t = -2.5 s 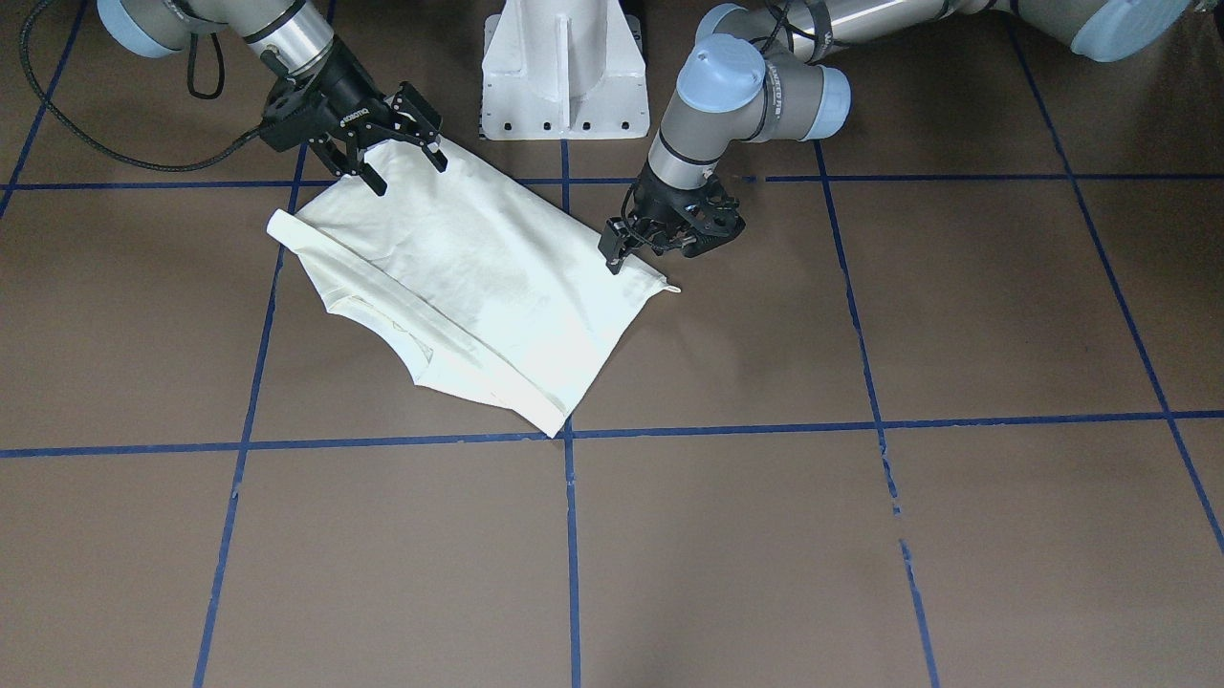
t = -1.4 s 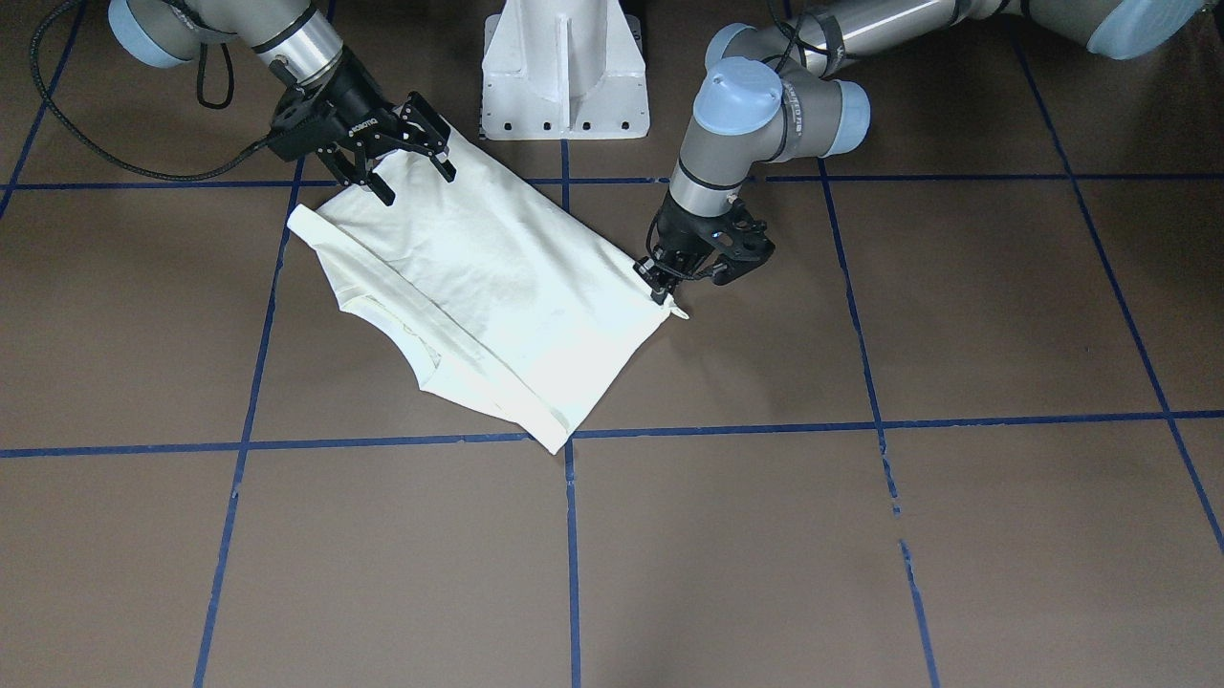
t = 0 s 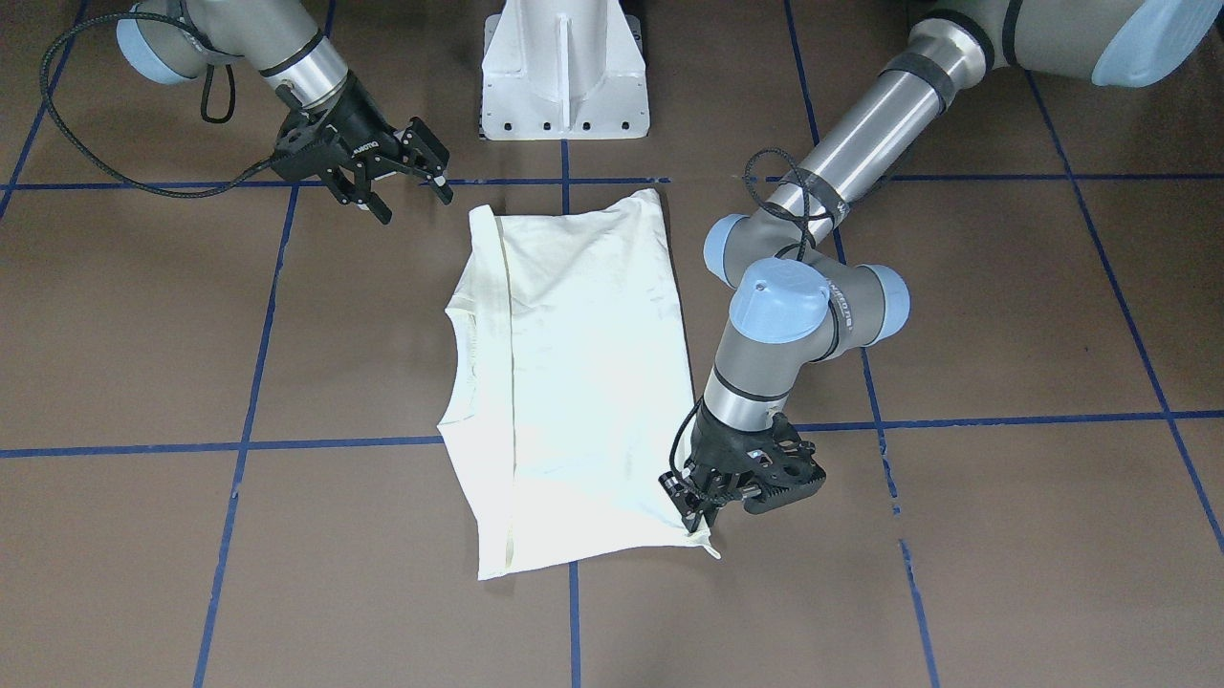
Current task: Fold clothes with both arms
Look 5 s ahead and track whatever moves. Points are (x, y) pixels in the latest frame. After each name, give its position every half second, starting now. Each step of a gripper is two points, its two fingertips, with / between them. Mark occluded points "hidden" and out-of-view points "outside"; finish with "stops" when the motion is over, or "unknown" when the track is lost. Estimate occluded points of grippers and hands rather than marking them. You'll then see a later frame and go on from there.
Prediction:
robot's left gripper: (699, 525)/(690, 528) (770, 500)/(709, 513) (781, 385)/(708, 393) (779, 346)/(705, 351) (779, 345)/(705, 349) (778, 345)/(704, 349) (778, 345)/(704, 349) (776, 344)/(702, 347) (772, 340)/(698, 344) (770, 339)/(696, 342) (740, 296)/(674, 303)
robot's right gripper: (450, 204)/(394, 222) (470, 241)/(413, 256) (510, 272)/(446, 279) (524, 275)/(460, 281) (514, 261)/(451, 267) (509, 256)/(447, 261) (502, 253)/(441, 256) (488, 251)/(427, 252) (466, 258)/(403, 257) (422, 257)/(355, 256) (464, 246)/(395, 254)

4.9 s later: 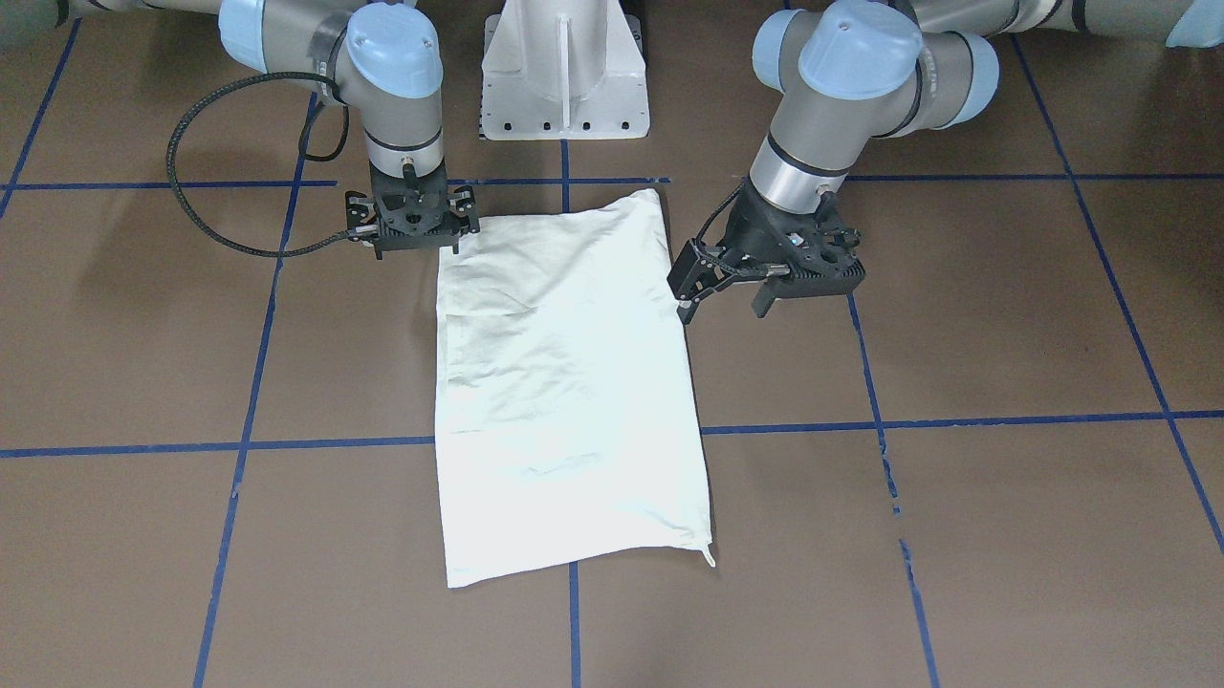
robot's left gripper: (752, 314)/(683, 319) (683, 215)/(629, 227) (660, 194)/(615, 207) (660, 206)/(624, 217) (661, 211)/(630, 221) (649, 215)/(647, 216) (642, 206)/(640, 206) stops
robot's right gripper: (452, 250)/(383, 255) (500, 229)/(433, 244) (510, 226)/(443, 242) (510, 227)/(443, 244) (510, 228)/(443, 244) (511, 228)/(444, 243) (523, 219)/(460, 217) (527, 222)/(473, 209) (515, 232)/(463, 214) (511, 235)/(460, 215) (521, 240)/(470, 220)

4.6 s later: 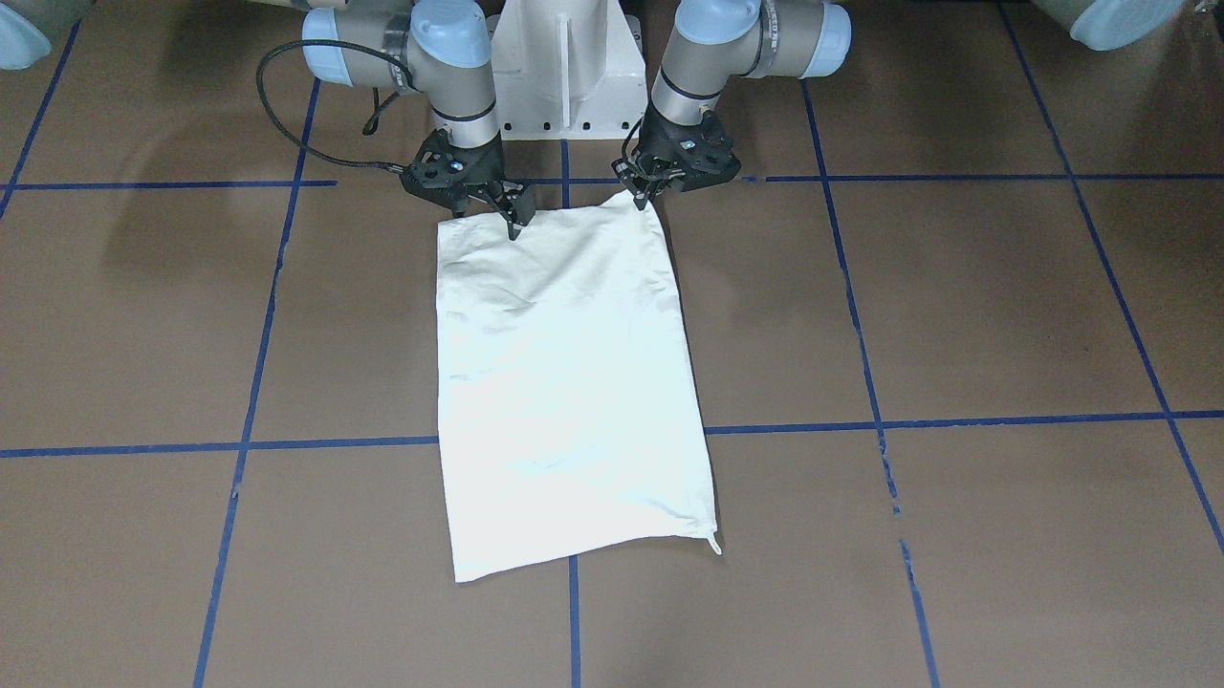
white shirt: (570, 384) (570, 384) (570, 384) (570, 384) (570, 384) (570, 384) (570, 384) (567, 340) (564, 301) (568, 312) (573, 359)
robot's left gripper: (640, 207)/(638, 207) (641, 208)/(640, 208) (642, 209)/(640, 209) (642, 209)/(640, 209) (642, 209)/(640, 209) (641, 209)/(640, 210) (642, 211)/(640, 211) (629, 186)/(627, 187) (619, 122)/(617, 122) (619, 146)/(617, 146) (649, 291)/(647, 291)
robot's right gripper: (514, 237)/(463, 216) (520, 240)/(469, 220) (516, 240)/(465, 219) (514, 240)/(464, 219) (513, 239)/(468, 221) (507, 227)/(491, 221) (500, 224)/(498, 224) (501, 196)/(500, 196) (509, 148)/(507, 148) (497, 206)/(496, 205) (508, 345)/(506, 345)

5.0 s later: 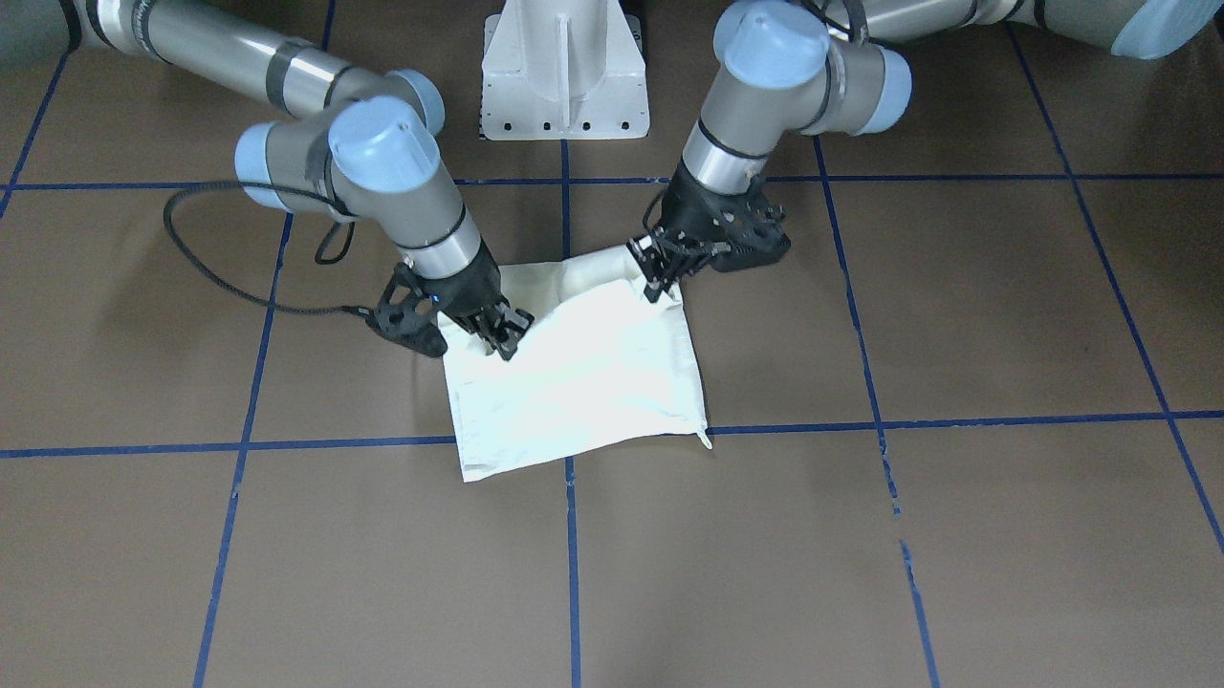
white shirt: (574, 363) (574, 375) (574, 387) (574, 396) stops
robot's left gripper: (654, 305)/(651, 305) (672, 394)/(670, 394) (721, 433)/(682, 447) (735, 408)/(681, 418) (655, 330)/(632, 332) (645, 336)/(645, 336) (647, 333)/(647, 333) (653, 328)/(652, 328) (660, 330)/(659, 331) (691, 343)/(675, 347) (843, 367)/(795, 369)
robot's right gripper: (510, 358)/(509, 358) (521, 440)/(518, 438) (510, 470)/(467, 453) (481, 493)/(415, 475) (359, 514)/(285, 502) (316, 514)/(241, 503) (313, 515)/(238, 504) (314, 515)/(239, 504) (312, 515)/(238, 504) (310, 514)/(235, 503) (238, 515)/(163, 505)

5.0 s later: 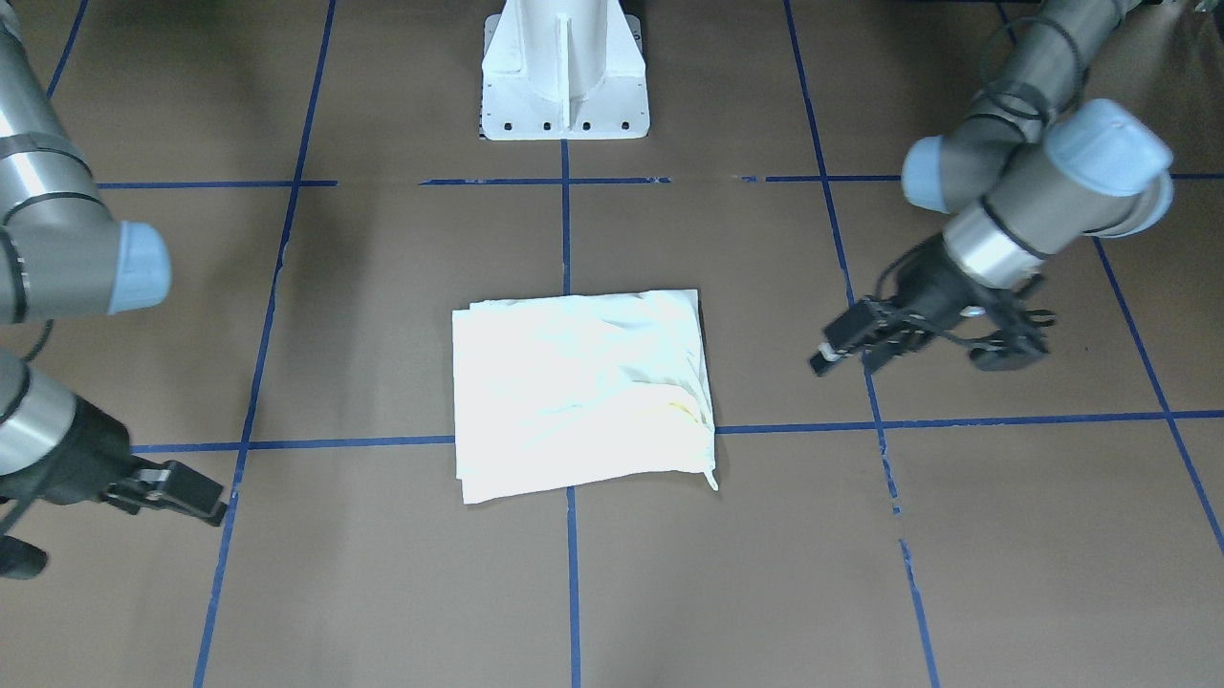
robot's left gripper: (863, 371)/(815, 372) (1169, 390)/(1103, 381) outside outside outside outside outside outside outside stops
robot's right gripper: (224, 516)/(148, 506) (25, 504)/outside outside outside outside outside outside outside stops

